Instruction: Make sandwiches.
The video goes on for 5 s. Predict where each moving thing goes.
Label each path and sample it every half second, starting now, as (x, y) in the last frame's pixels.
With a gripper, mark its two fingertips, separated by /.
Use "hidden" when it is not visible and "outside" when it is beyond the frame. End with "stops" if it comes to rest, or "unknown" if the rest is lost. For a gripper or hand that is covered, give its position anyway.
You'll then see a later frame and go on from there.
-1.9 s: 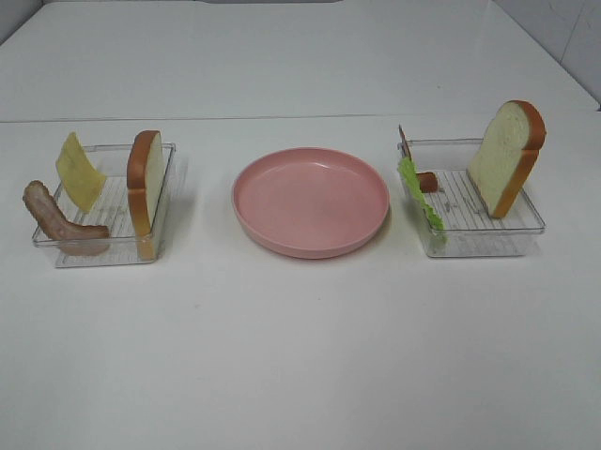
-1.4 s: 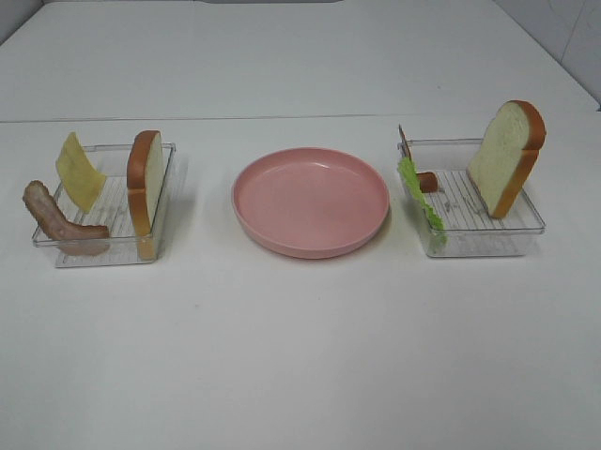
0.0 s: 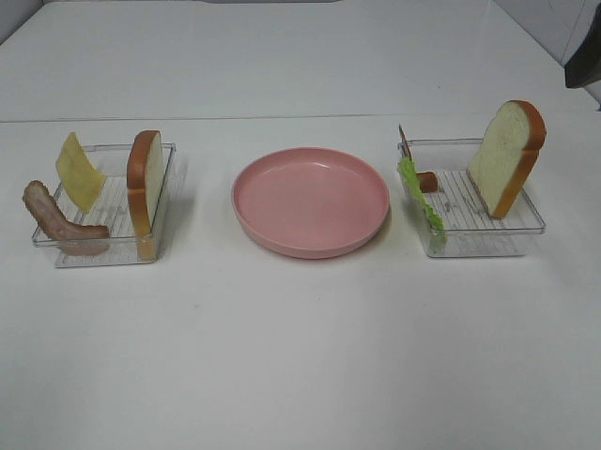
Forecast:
white bread slice: (507, 158) (507, 158) (507, 158) (507, 158) (506, 159) (502, 144) (497, 94) (462, 74) (389, 114) (315, 155) (284, 175)
right gripper: (568, 87)/(599, 86) (533, 93)/(597, 92) (503, 103)/(585, 100) (482, 131)/(561, 127) (481, 158)/(539, 152) (494, 144)/(525, 133) (490, 93)/(521, 81) (456, 73)/(488, 59) (383, 113)/(413, 99) (311, 153)/(339, 139) (276, 174)/(309, 161)

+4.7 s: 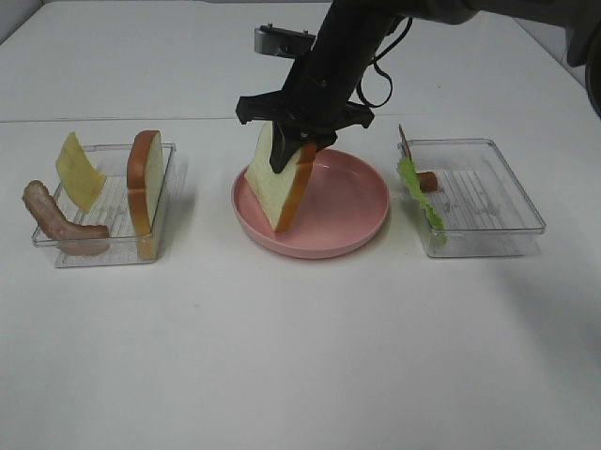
white bread slice: (281, 173) (288, 176) (294, 178) (301, 181) (306, 189) (311, 197) stops
right gripper: (277, 172)/(304, 157) (276, 177)/(313, 165) (274, 182)/(321, 172) (274, 184)/(330, 176) (288, 151)/(352, 134) (301, 117)/(374, 93) (333, 113)/(408, 84) (365, 111)/(442, 78) (394, 119)/(473, 83) (399, 187)/(476, 158) (392, 206)/(457, 183)

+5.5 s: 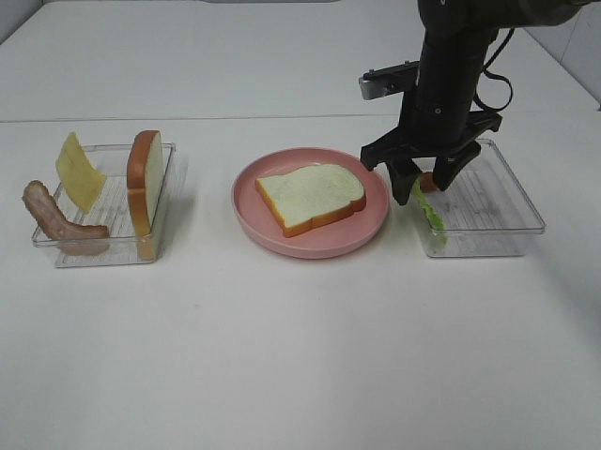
green lettuce leaf: (423, 200) (428, 174) (433, 147) (410, 122) (358, 108) (292, 127) (270, 154) (280, 175) (298, 188) (301, 191) (305, 193)
right gripper: (402, 203)/(441, 190) (418, 173)/(445, 161) (433, 143)/(448, 131) (415, 116)/(426, 104) (363, 102)/(375, 91) (296, 123)/(308, 112) (274, 149)/(285, 138) (285, 170)/(295, 159) (310, 177)/(322, 167) (315, 149)/(347, 130) (320, 120)/(372, 94)

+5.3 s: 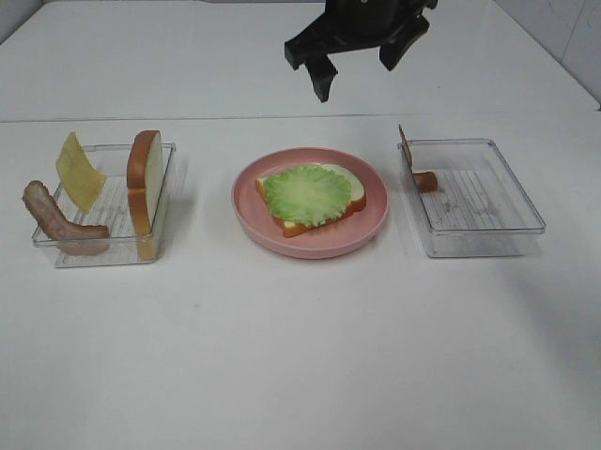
brown bacon strip: (415, 167) (415, 167) (415, 167) (415, 167) (416, 167) (417, 166) (406, 102) (369, 81) (312, 100) (255, 128) (263, 177)
right gripper: (323, 101)/(389, 69) (368, 75)/(437, 52) (377, 109)/(442, 90) (377, 148)/(427, 133) (394, 154)/(417, 146) (408, 148)/(414, 145) (413, 81)/(418, 78) (378, 60)/(384, 57) (317, 81)/(323, 77) (256, 109)/(262, 105) (266, 156)/(271, 152)

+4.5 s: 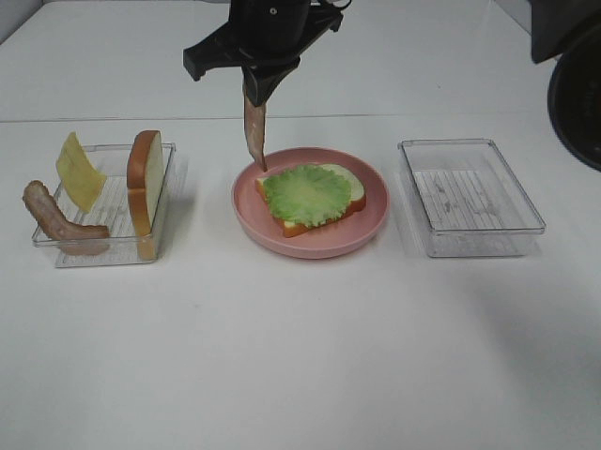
brown bacon strip: (254, 125) (262, 174) (278, 177) (295, 176) (304, 178) stops
right gripper: (255, 106)/(261, 102) (265, 152)/(271, 149) (283, 159)/(294, 152) (301, 162)/(318, 153) (298, 170)/(342, 144) (295, 120)/(363, 84) (393, 65)/(476, 34) (566, 98)/(595, 71) outside outside outside

